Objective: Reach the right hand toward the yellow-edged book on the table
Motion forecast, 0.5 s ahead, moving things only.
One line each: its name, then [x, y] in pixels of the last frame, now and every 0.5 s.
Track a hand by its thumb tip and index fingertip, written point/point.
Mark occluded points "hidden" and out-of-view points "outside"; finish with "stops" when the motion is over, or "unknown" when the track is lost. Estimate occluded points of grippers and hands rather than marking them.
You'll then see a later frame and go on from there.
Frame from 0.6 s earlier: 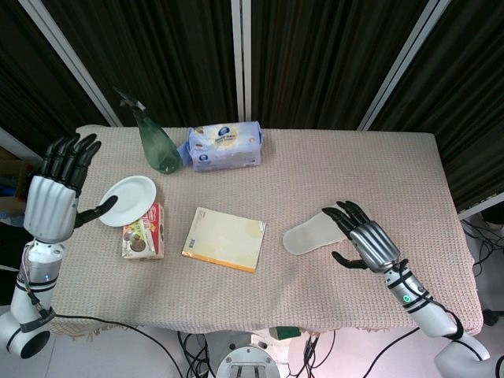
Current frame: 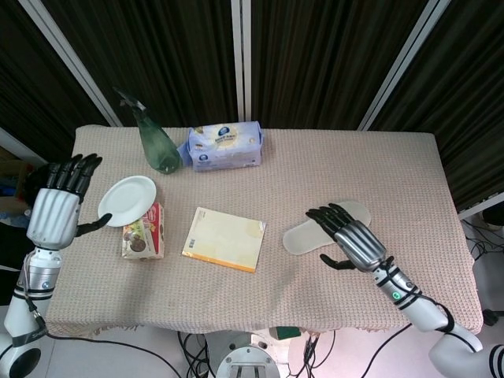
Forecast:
left robot hand: [109, 215]/[101, 159] [100, 227]/[88, 171]
right robot hand: [321, 256]/[307, 213] [261, 267]/[231, 241]

